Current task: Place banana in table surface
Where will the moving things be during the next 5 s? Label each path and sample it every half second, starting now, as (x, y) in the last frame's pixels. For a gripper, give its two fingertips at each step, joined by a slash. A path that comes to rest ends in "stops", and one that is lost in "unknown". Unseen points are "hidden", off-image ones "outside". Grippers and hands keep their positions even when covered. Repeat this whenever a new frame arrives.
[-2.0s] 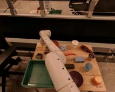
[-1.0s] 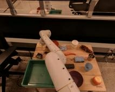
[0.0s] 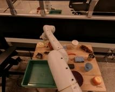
robot's right gripper: (44, 45)/(40, 38) (44, 46)/(40, 37) (43, 47)/(38, 38) (42, 48)/(37, 39) (42, 48)/(37, 40) (41, 48)/(37, 40) (41, 48)/(37, 40) (42, 48)/(38, 39) (42, 47)/(38, 39) (41, 47)/(37, 40) (41, 48)/(37, 40)

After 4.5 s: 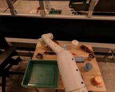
yellow banana: (40, 45) (40, 45) (40, 45) (40, 45) (40, 45) (40, 45) (40, 44) (42, 44) (45, 46) stops
robot's right gripper: (41, 47)/(37, 40) (41, 48)/(37, 40) (41, 48)/(37, 40) (41, 48)/(37, 42) (41, 49)/(37, 43) (41, 49)/(37, 43) (40, 47)/(39, 45) (43, 46)/(43, 45) (43, 44)/(43, 43) (41, 42)/(41, 41) (40, 41)/(40, 40)

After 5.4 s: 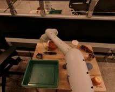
robot's right gripper: (41, 44)/(38, 39) (42, 47)/(37, 38) (42, 48)/(36, 40) (42, 48)/(35, 40) (42, 48)/(36, 40) (44, 48)/(40, 40) (45, 48)/(40, 40) (44, 48)/(39, 41) (45, 49)/(40, 42) (46, 48)/(41, 41) (46, 49)/(41, 42)

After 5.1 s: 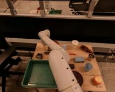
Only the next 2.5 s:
robot's right gripper: (46, 49)/(41, 43) (46, 49)/(42, 44) (45, 48)/(43, 45) (46, 48)/(44, 45) (45, 45)/(45, 44) (44, 44)/(44, 43)

